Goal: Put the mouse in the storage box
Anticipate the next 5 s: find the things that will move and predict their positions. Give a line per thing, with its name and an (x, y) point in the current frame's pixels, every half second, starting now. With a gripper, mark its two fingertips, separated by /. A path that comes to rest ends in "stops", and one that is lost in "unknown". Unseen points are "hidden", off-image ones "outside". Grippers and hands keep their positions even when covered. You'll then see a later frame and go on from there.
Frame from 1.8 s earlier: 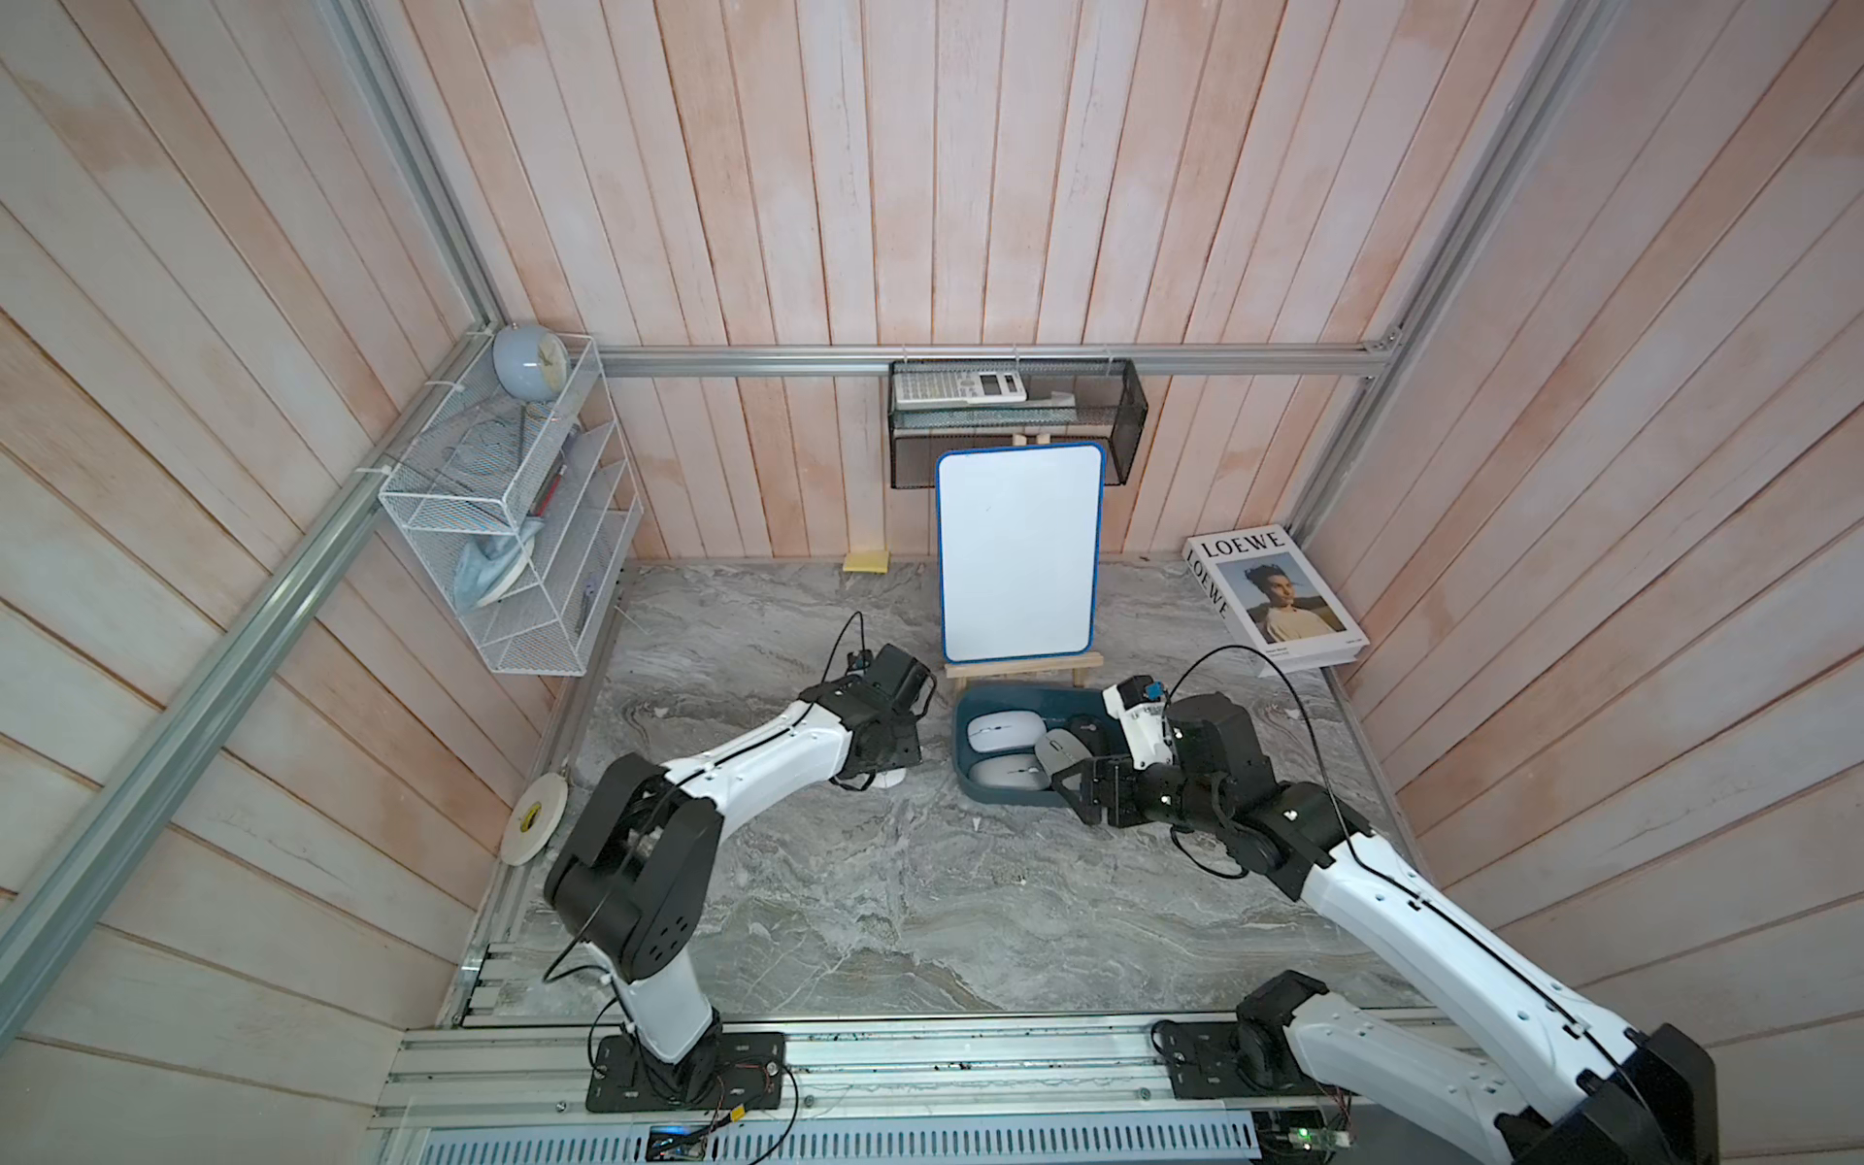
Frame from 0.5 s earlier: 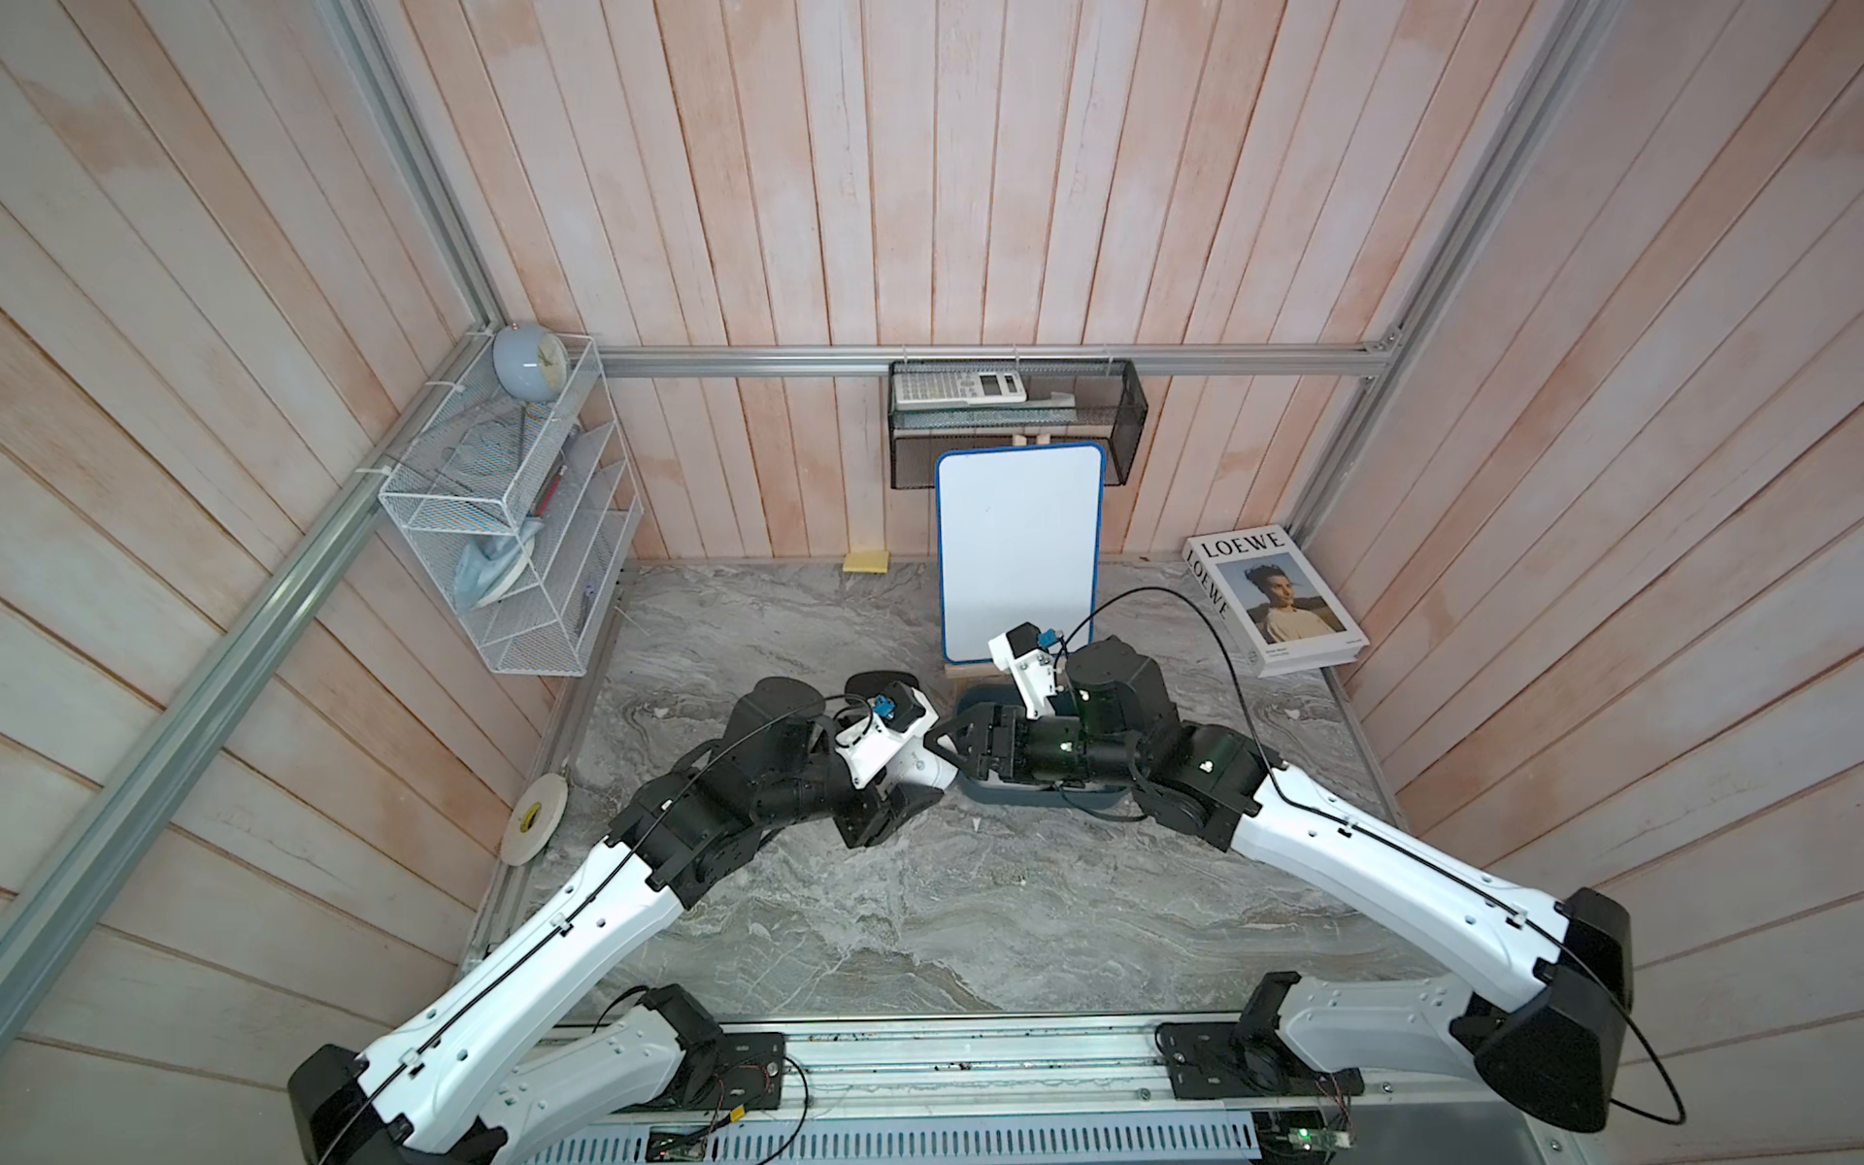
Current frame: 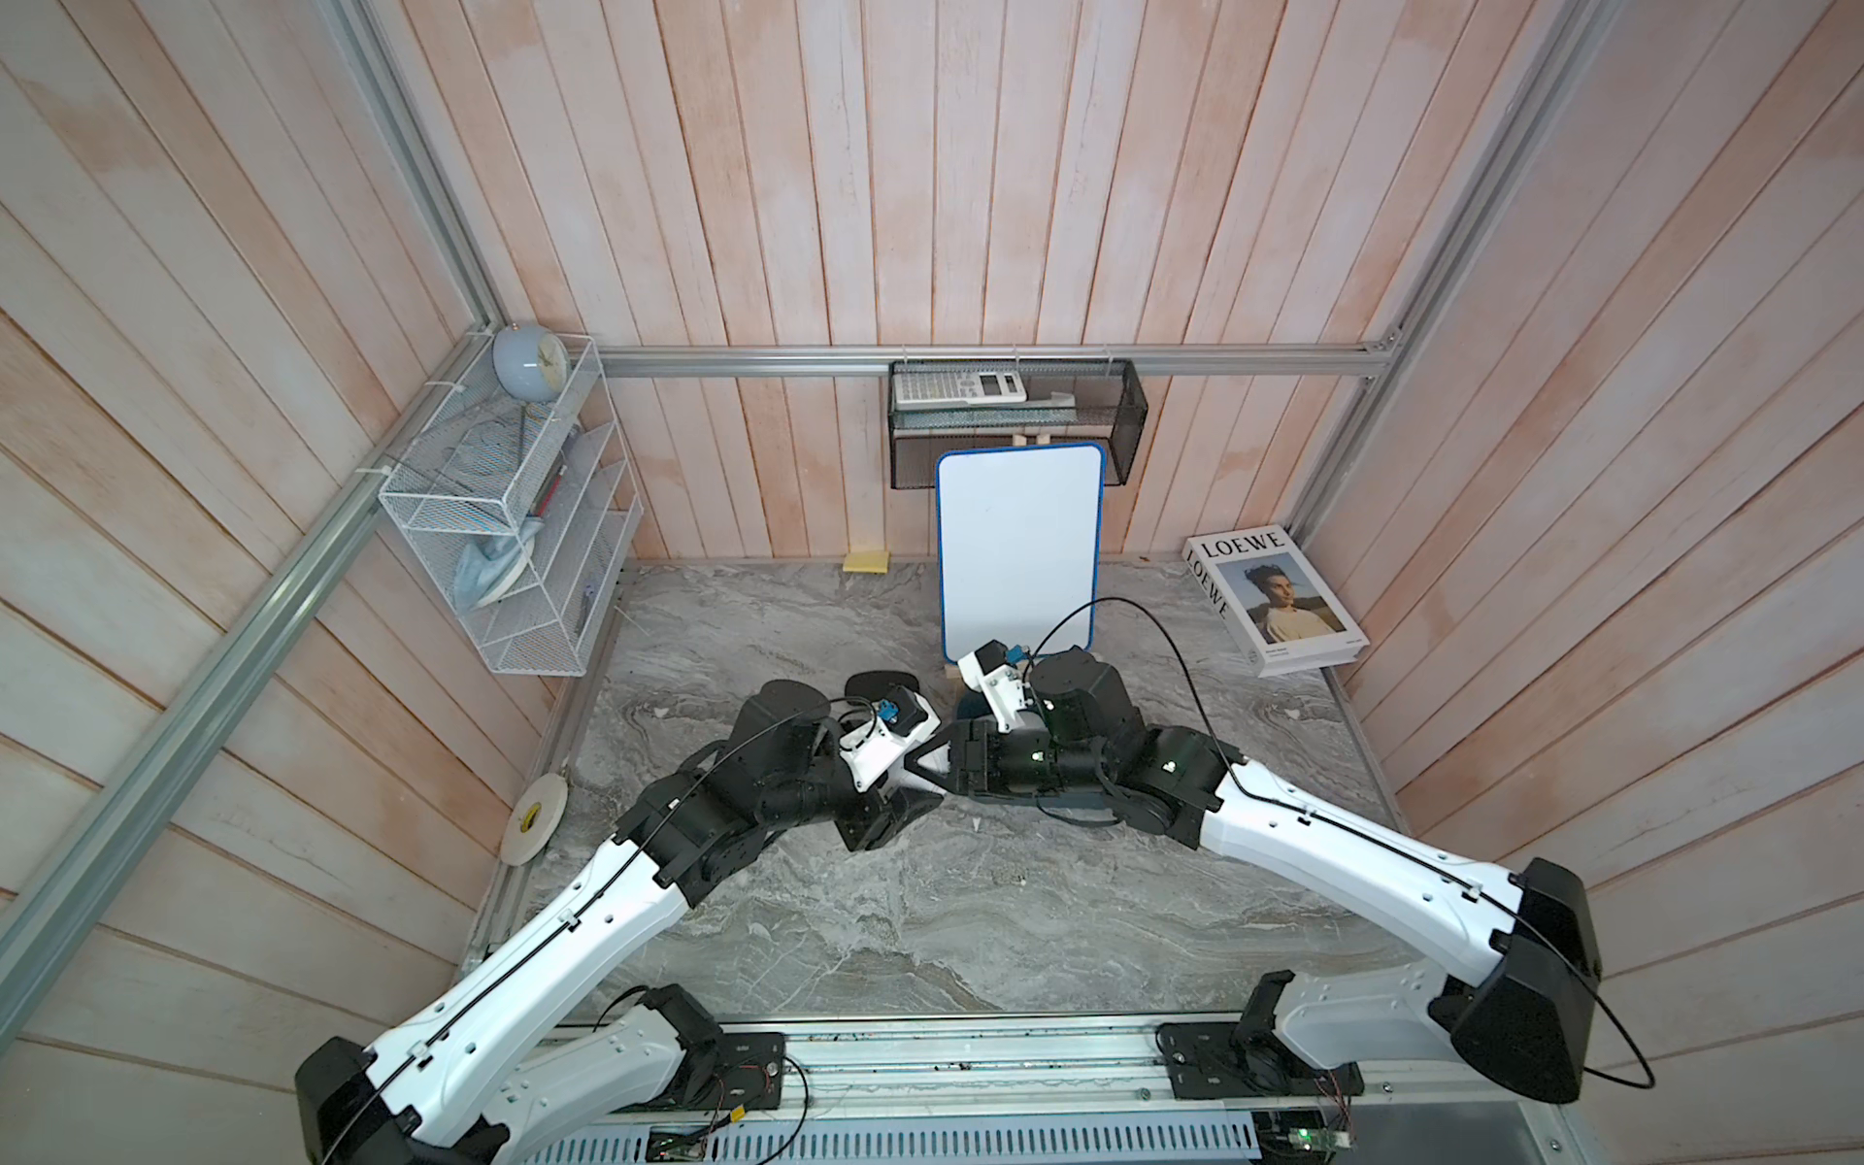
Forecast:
white mouse: (917, 769) (917, 769) (1013, 717) (1033, 735) (1004, 718) stops
robot's left gripper: (911, 753)/(938, 799) (903, 740)/(944, 803) (823, 743)/(892, 795) (785, 780)/(859, 817) (784, 784)/(858, 821) (785, 785)/(859, 823) (787, 788)/(861, 823) (816, 762)/(885, 786) (840, 683)/(886, 725) (853, 664)/(877, 711) (856, 663)/(874, 711)
robot's right gripper: (905, 762)/(931, 767) (908, 757)/(924, 760) (1008, 694)/(1024, 702) (1034, 712)/(1050, 723) (1000, 688)/(1015, 699) (996, 687)/(1014, 702) (1022, 682)/(1052, 704) (1072, 675)/(1108, 688) (1091, 700)/(1128, 712) (1079, 725)/(1117, 739) (1066, 739)/(1105, 753)

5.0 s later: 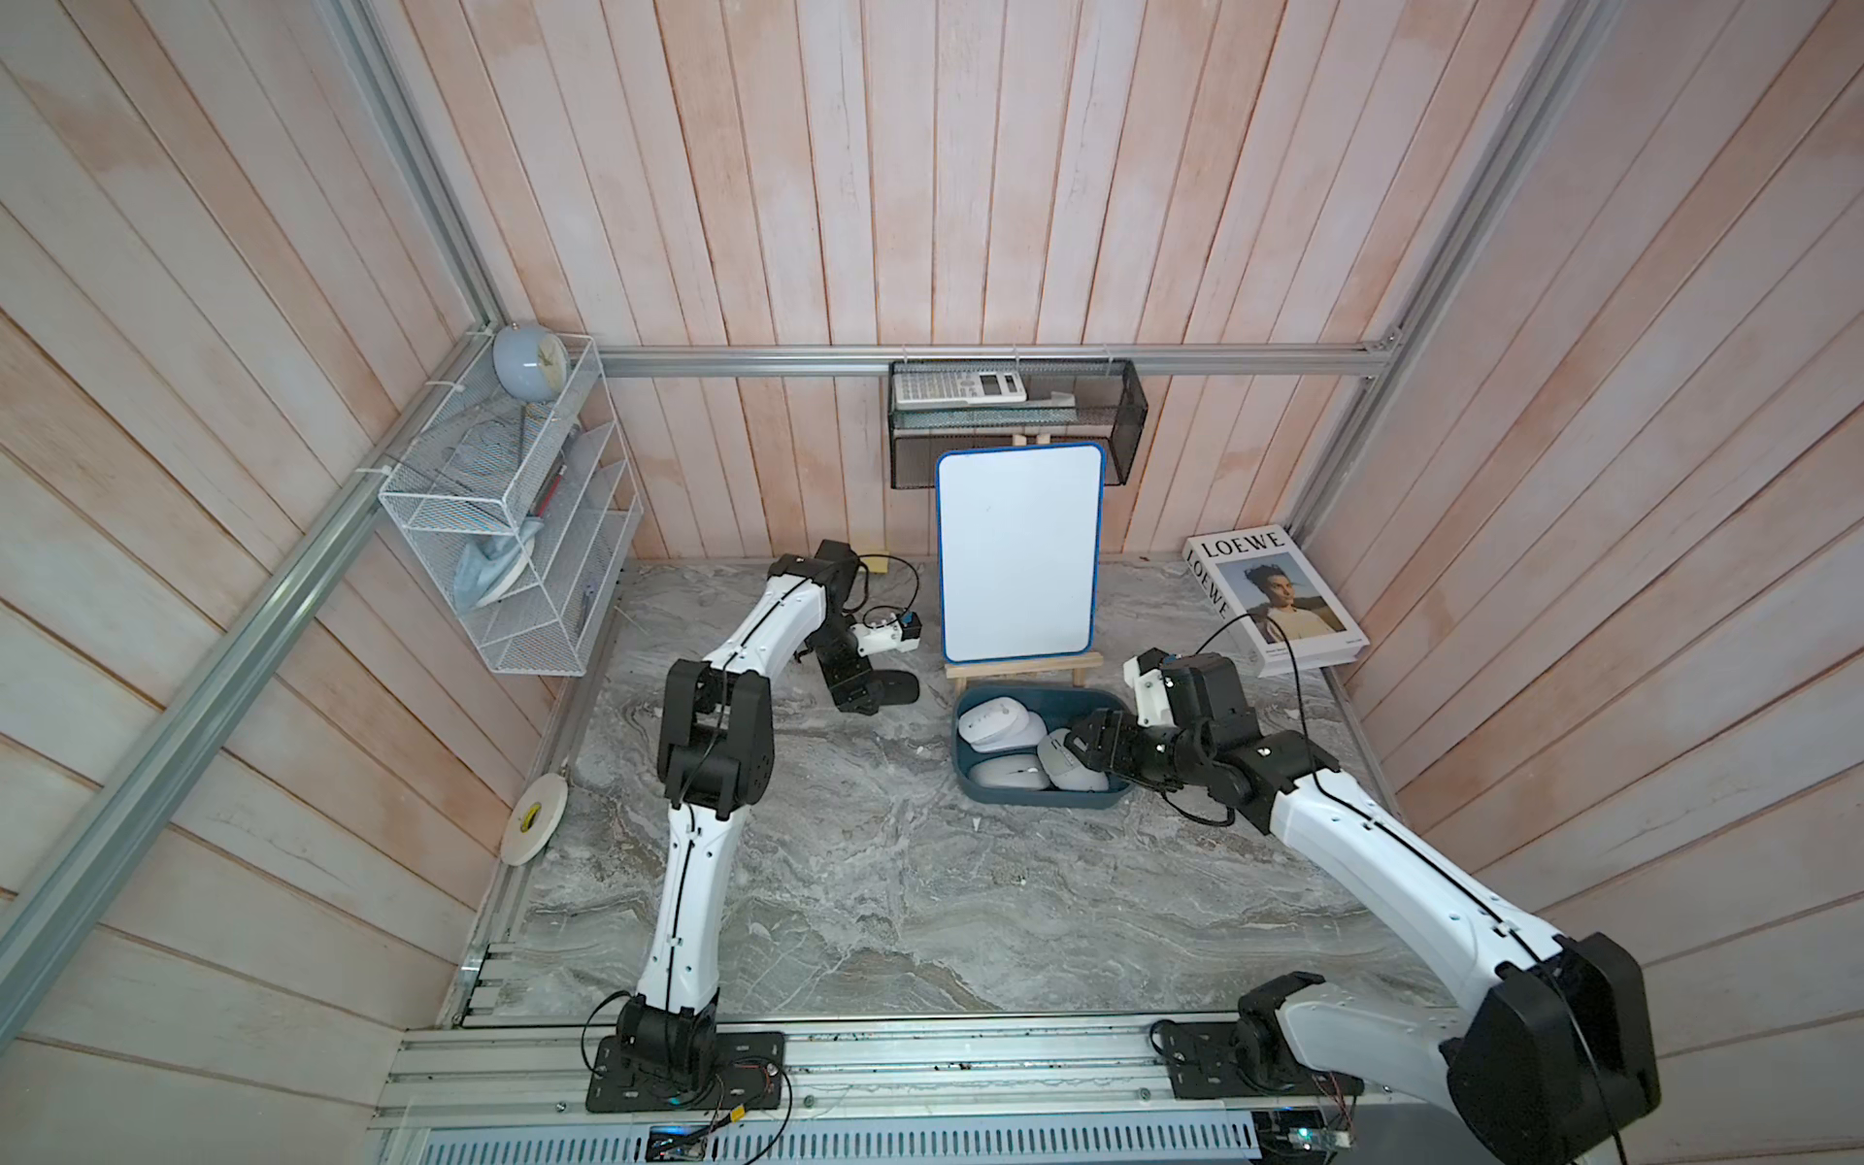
black mouse: (882, 687) (886, 691) (894, 708) (883, 729) (880, 743) (907, 755) (912, 792) (912, 789) (920, 781) (963, 753) (1005, 725)
robot's left gripper: (856, 662)/(874, 711) (874, 680)/(888, 725) (881, 700)/(895, 732) (868, 721)/(887, 748) (858, 734)/(882, 759) (894, 746)/(921, 776) (892, 797)/(917, 832) (891, 798)/(917, 833) (891, 799)/(917, 834) (882, 785)/(926, 838) (824, 781)/(887, 825)
robot's right gripper: (1065, 740)/(1105, 754) (1061, 729)/(1100, 743) (1073, 721)/(1111, 737) (1091, 728)/(1128, 745) (1089, 733)/(1124, 752) (1029, 746)/(1059, 760) (945, 764)/(971, 776) (909, 776)/(936, 786) (900, 785)/(917, 792) (901, 777)/(912, 782) (996, 704)/(1006, 713)

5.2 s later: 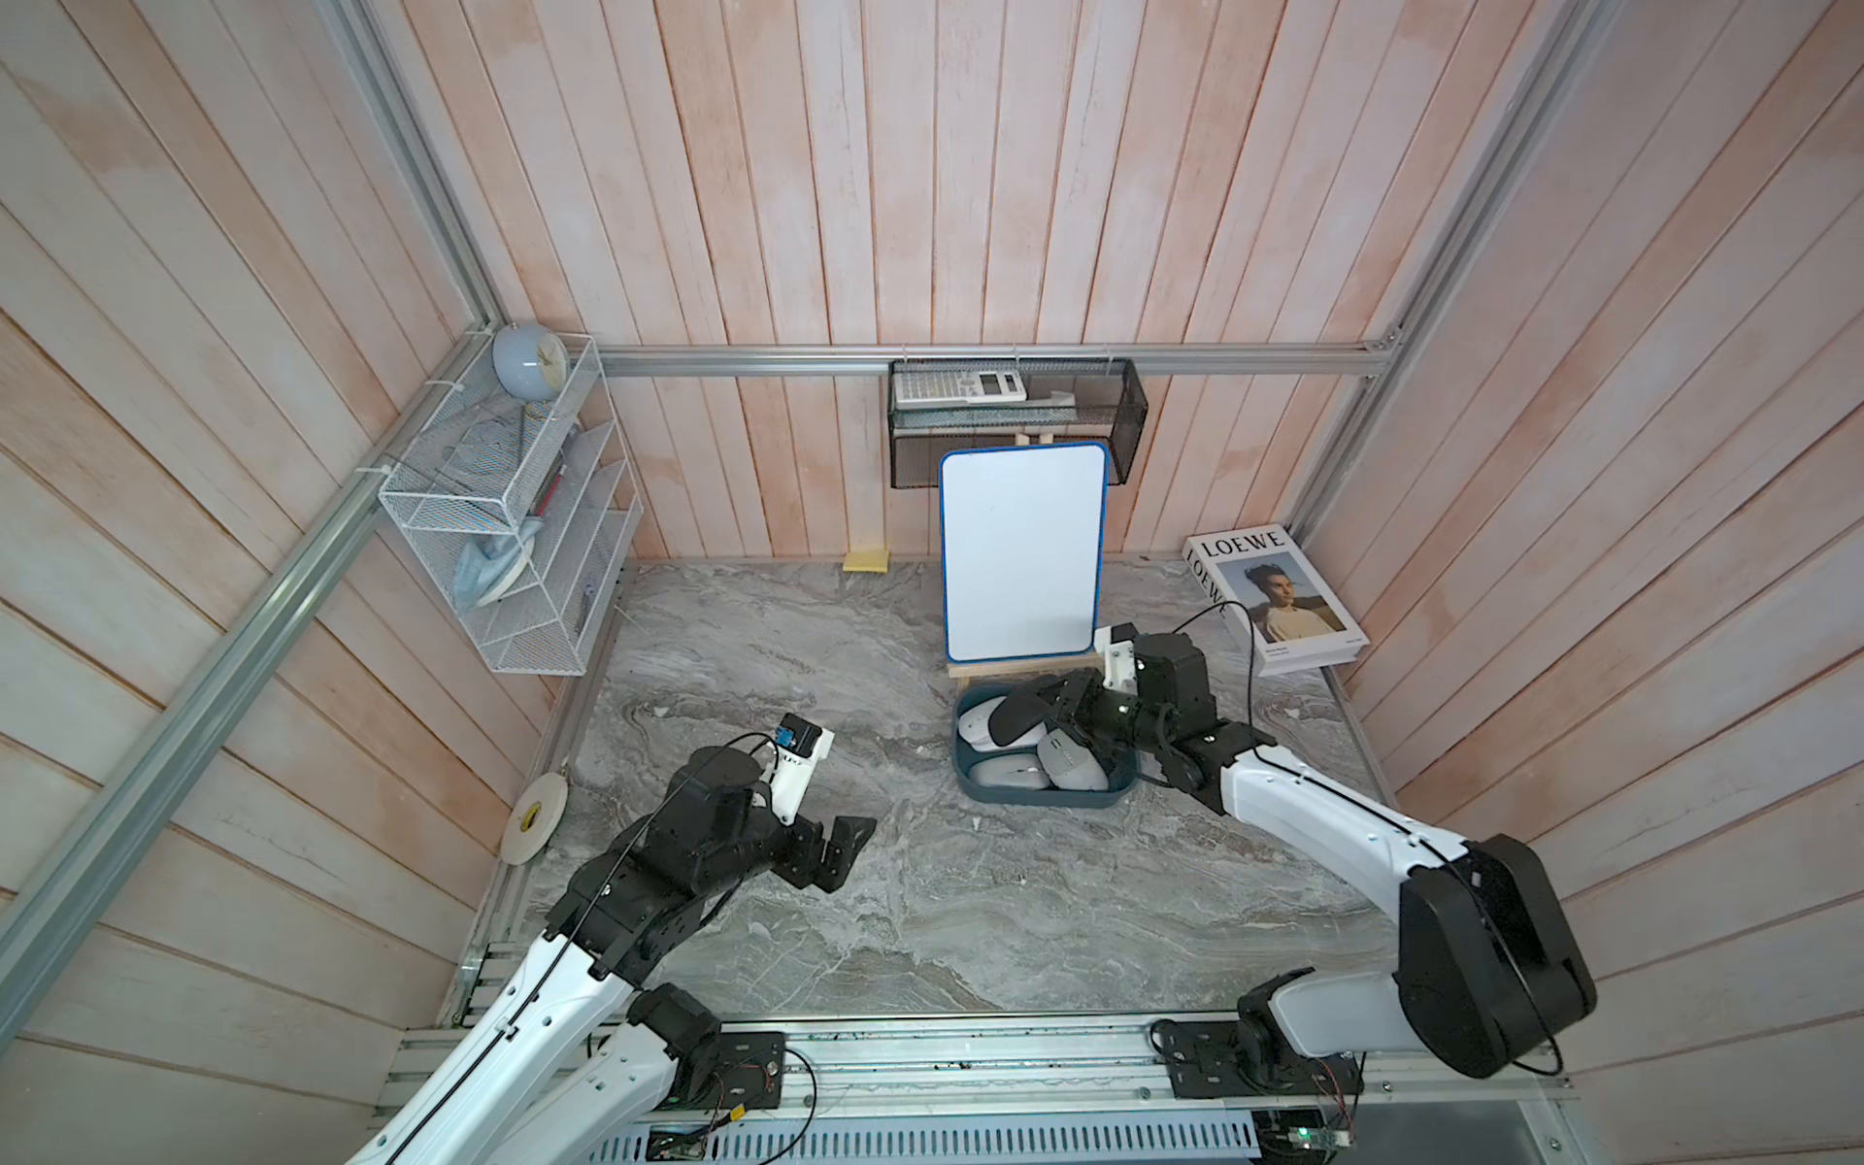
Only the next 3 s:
black mouse: (1022, 714) (1026, 734) (1008, 755) stops
robot's left gripper: (807, 787)/(874, 826) (792, 784)/(863, 818) (791, 785)/(862, 816) (716, 749)/(797, 753) (645, 747)/(720, 729) (661, 705)/(733, 688) (661, 711)/(733, 694)
robot's right gripper: (1027, 692)/(1036, 703) (1026, 718)/(1037, 728) (1033, 728)/(1065, 749) (1165, 703)/(1220, 716) (1218, 752)/(1281, 768) (1190, 694)/(1260, 706) (1180, 703)/(1248, 712)

